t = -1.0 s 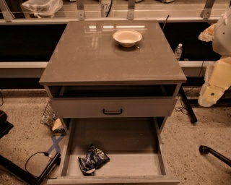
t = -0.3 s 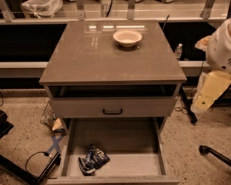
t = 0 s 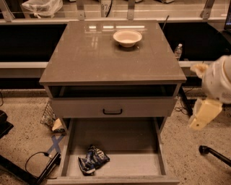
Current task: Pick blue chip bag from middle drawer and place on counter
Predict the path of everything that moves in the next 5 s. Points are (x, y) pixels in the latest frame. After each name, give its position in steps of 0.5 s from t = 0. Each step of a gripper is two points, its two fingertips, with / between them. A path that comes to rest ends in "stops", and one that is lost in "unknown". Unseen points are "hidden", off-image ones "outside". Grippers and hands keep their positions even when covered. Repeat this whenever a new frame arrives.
blue chip bag: (92, 160) (92, 160) (92, 160) (92, 160) (92, 160) (92, 160) (92, 160) (92, 159) (89, 157) (86, 158) (83, 159)
robot gripper: (191, 68)/(191, 127) (181, 80)/(176, 135) (175, 86)/(168, 139) (165, 94)/(157, 145) (140, 114)/(132, 159) (122, 123)/(112, 163) (109, 130)/(98, 167) (99, 137)/(91, 170) (90, 146)/(87, 165) (88, 150)/(87, 161) (88, 150)/(87, 159)

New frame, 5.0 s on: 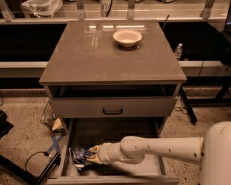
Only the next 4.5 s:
blue chip bag: (83, 159) (74, 156) (64, 150) (60, 123) (56, 97) (53, 79) (60, 67) (70, 52) (81, 41) (81, 41)
robot gripper: (88, 150)/(87, 159) (81, 148)/(79, 157) (74, 141)/(70, 151) (70, 114)/(66, 124) (67, 87)/(62, 98) (65, 69)/(60, 80) (71, 59)/(66, 68) (79, 45)/(74, 52) (87, 35)/(83, 41) (86, 35)/(83, 41)

